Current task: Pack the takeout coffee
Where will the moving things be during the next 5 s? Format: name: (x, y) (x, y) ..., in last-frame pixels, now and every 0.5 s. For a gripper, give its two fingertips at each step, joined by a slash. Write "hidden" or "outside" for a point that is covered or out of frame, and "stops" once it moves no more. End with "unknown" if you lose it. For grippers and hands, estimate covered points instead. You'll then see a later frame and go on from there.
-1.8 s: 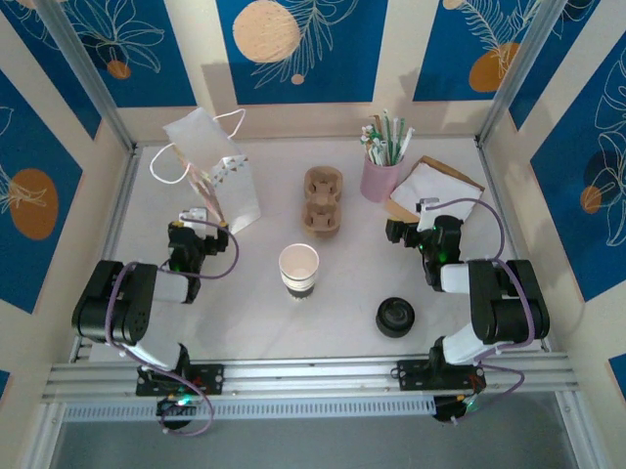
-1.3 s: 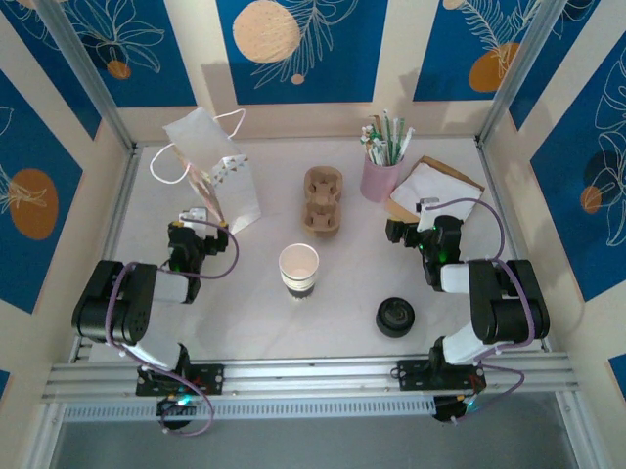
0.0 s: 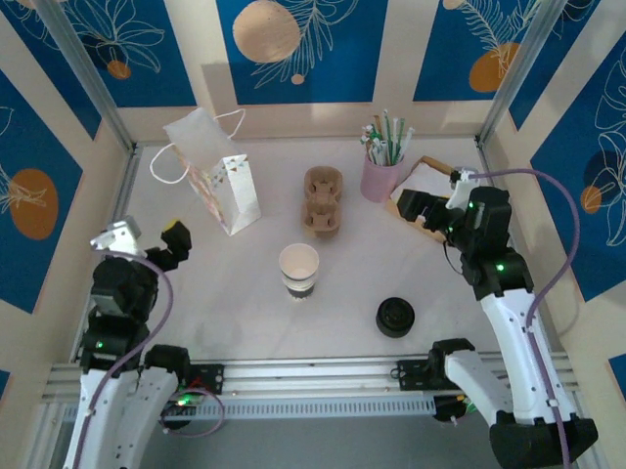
single paper coffee cup: (298, 269) (298, 269) (298, 269) (298, 269) (298, 269) (297, 268) (297, 267) (295, 265) (296, 258) (309, 242) (345, 238)
robot's left gripper: (139, 232)/(177, 220) (170, 236)/(201, 224) (234, 257)/(258, 248) (254, 273)/(266, 269) (262, 277)/(272, 273) (264, 278)/(275, 274) (265, 279)/(277, 274) (265, 279)/(277, 274) (263, 275)/(275, 270) (242, 264)/(265, 258) (244, 257)/(269, 253)
robot's right gripper: (406, 192)/(439, 198) (392, 221)/(415, 233) (328, 246)/(351, 246) (313, 259)/(327, 257) (315, 259)/(324, 257) (314, 260)/(316, 260) (314, 259)/(315, 259) (313, 258)/(313, 258) (315, 253)/(316, 252) (323, 234)/(324, 234) (377, 234)/(378, 234)

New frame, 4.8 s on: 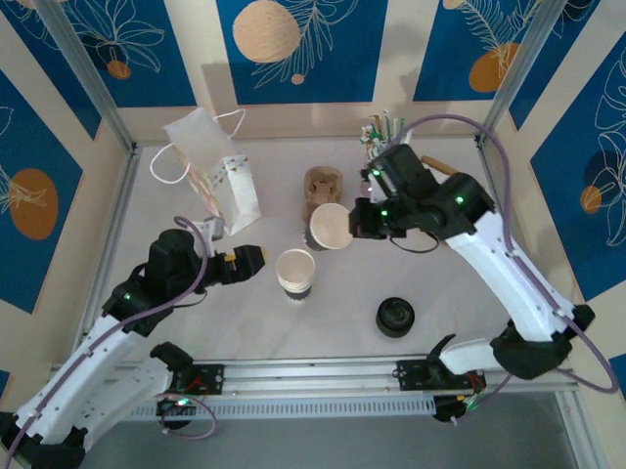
single paper coffee cup: (328, 227) (360, 253) (349, 267) (343, 265) stops
robot's left gripper: (241, 258)/(265, 254) (250, 261)/(277, 257) (252, 263)/(279, 259) (252, 263)/(280, 259) (255, 261)/(283, 260) (271, 252)/(301, 259) (277, 254)/(308, 263) (278, 257)/(309, 266) (275, 257)/(307, 266) (268, 259)/(301, 268) (267, 262)/(300, 270)
robot's right gripper: (352, 226)/(353, 226) (384, 257)/(385, 257) (367, 264)/(368, 264) (358, 261)/(364, 262) (354, 255)/(382, 260) (392, 278)/(425, 297) (389, 296)/(421, 317) (376, 304)/(410, 320) (360, 319)/(397, 329) (370, 300)/(408, 307) (367, 302)/(404, 308)

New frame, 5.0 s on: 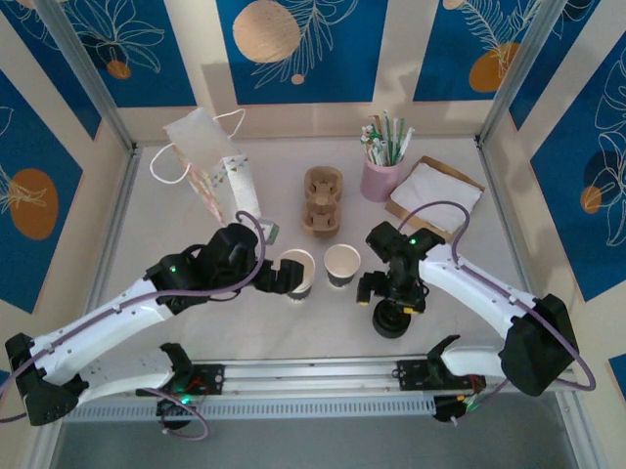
single black cup lid: (392, 316) (392, 316) (392, 316) (392, 316) (392, 316) (391, 312) (387, 304) (381, 290) (360, 262) (344, 249) (341, 256)
robot's left gripper: (267, 262)/(300, 270) (267, 262)/(300, 270) (267, 263)/(300, 272) (267, 263)/(300, 271) (267, 263)/(300, 272) (267, 263)/(300, 272) (267, 263)/(300, 272) (261, 260)/(294, 267) (247, 251)/(280, 257) (258, 242)/(288, 256) (257, 244)/(288, 259)
robot's right gripper: (367, 302)/(404, 308) (376, 303)/(410, 310) (379, 309)/(411, 315) (380, 310)/(410, 316) (379, 310)/(409, 316) (381, 311)/(407, 316) (381, 307)/(407, 312) (372, 286)/(398, 291) (350, 256)/(375, 259) (334, 246)/(359, 246) (331, 253)/(356, 252)

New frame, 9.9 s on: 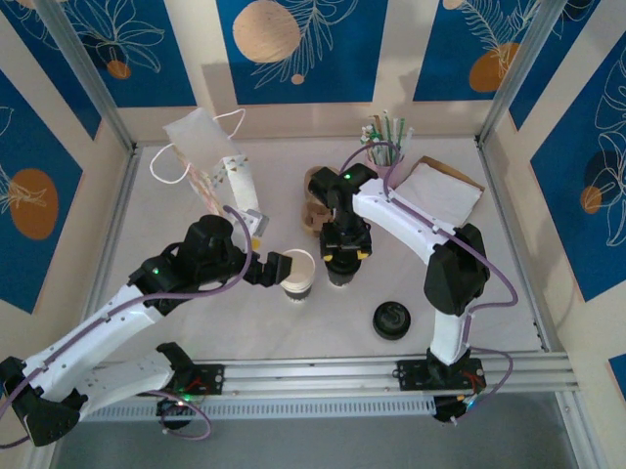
robot's left gripper: (260, 243)/(290, 258) (260, 243)/(290, 258) (260, 243)/(290, 258) (260, 243)/(290, 258) (260, 243)/(290, 258) (260, 244)/(290, 259) (260, 244)/(290, 259) (260, 244)/(290, 259) (256, 245)/(287, 259) (249, 257)/(281, 267) (256, 263)/(282, 268)
robot's right gripper: (332, 258)/(357, 256) (332, 258)/(357, 257) (331, 260)/(356, 258) (331, 262)/(355, 260) (331, 262)/(356, 260) (329, 264)/(354, 263) (329, 264)/(354, 263) (329, 264)/(355, 263) (328, 264)/(358, 263) (325, 266)/(362, 266) (332, 262)/(370, 264)

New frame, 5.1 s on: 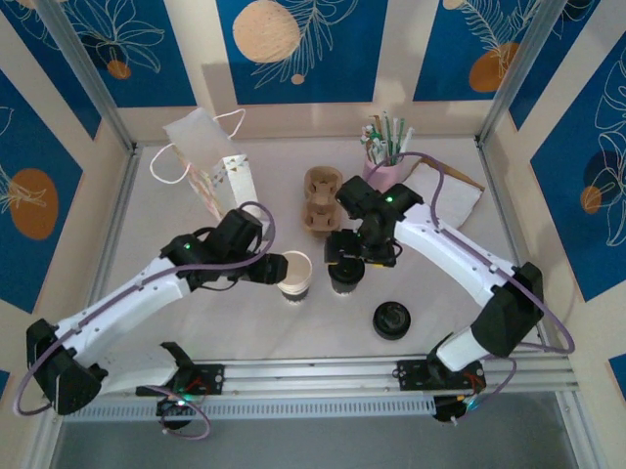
stack of paper cups: (293, 277) (293, 279) (280, 279) (219, 267) (166, 257) (148, 260) stops
robot's left gripper: (259, 265)/(282, 268) (268, 273)/(281, 275) (272, 271)/(275, 271) (216, 255)/(219, 255) (142, 262)/(143, 262) (126, 266)/(130, 263) (113, 263)/(135, 246) (113, 230)/(148, 208) (206, 210)/(241, 205) (273, 215)/(306, 216) (282, 208)/(313, 208)
robot's right gripper: (335, 261)/(373, 263) (343, 261)/(381, 265) (349, 262)/(387, 266) (354, 262)/(391, 267) (359, 263)/(395, 268) (360, 265)/(396, 269) (360, 265)/(397, 270) (358, 246)/(391, 251) (363, 221)/(379, 229) (351, 210)/(360, 217) (342, 210)/(348, 214)

